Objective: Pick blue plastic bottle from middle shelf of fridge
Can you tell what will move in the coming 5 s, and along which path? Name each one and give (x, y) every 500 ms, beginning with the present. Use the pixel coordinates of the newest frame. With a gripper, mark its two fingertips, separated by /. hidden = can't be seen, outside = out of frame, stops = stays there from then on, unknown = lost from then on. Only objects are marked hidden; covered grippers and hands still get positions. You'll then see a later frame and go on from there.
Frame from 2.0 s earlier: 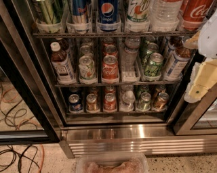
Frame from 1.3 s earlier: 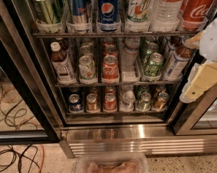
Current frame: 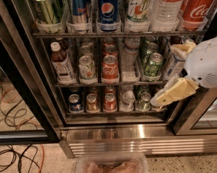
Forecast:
robot gripper with yellow fingers: (152, 102)/(171, 48) (138, 103)/(161, 50) (111, 101)/(144, 51) (84, 93)/(125, 48) (77, 93)/(119, 48) (69, 96)/(111, 50) (57, 102)/(98, 53) (55, 101)/(95, 53) (50, 97)/(91, 54) (49, 96)/(88, 53) (54, 96)/(92, 57)

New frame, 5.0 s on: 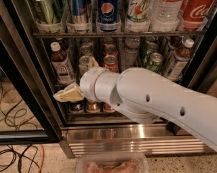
robot gripper with yellow fingers: (54, 96)/(92, 57) (52, 94)/(89, 54) (47, 91)/(83, 51) (44, 90)/(77, 51) (40, 89)/(71, 50) (38, 86)/(70, 48) (36, 86)/(69, 49) (38, 83)/(72, 48) (41, 80)/(72, 49) (42, 78)/(70, 51) (43, 77)/(70, 52)

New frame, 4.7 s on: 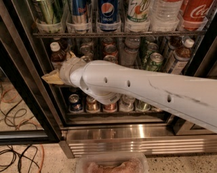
tea bottle with blue label and white cap: (62, 65) (62, 65) (61, 65) (59, 66) (58, 66) (58, 66) (56, 64) (52, 66) (53, 66) (62, 75) (70, 82)
tea bottle with blue label and white cap: (64, 53) (64, 53) (64, 53) (64, 53) (64, 53) (64, 55) (64, 58) (62, 64) stops
robot gripper with yellow fingers: (43, 77)/(70, 52) (43, 76)/(69, 52) (45, 74)/(67, 53) (47, 70)/(65, 54) (47, 69)/(64, 54) (47, 68)/(63, 52) (44, 67)/(62, 49) (38, 70)/(56, 50) (40, 70)/(57, 49) (49, 79)/(66, 59) (58, 86)/(75, 66)

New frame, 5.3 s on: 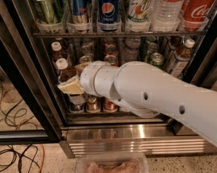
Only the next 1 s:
tea bottle with blue label and white cap: (71, 83) (78, 89) (82, 89)
robot gripper with yellow fingers: (59, 86)/(75, 67) (65, 92)/(82, 72) (69, 92)/(87, 72)

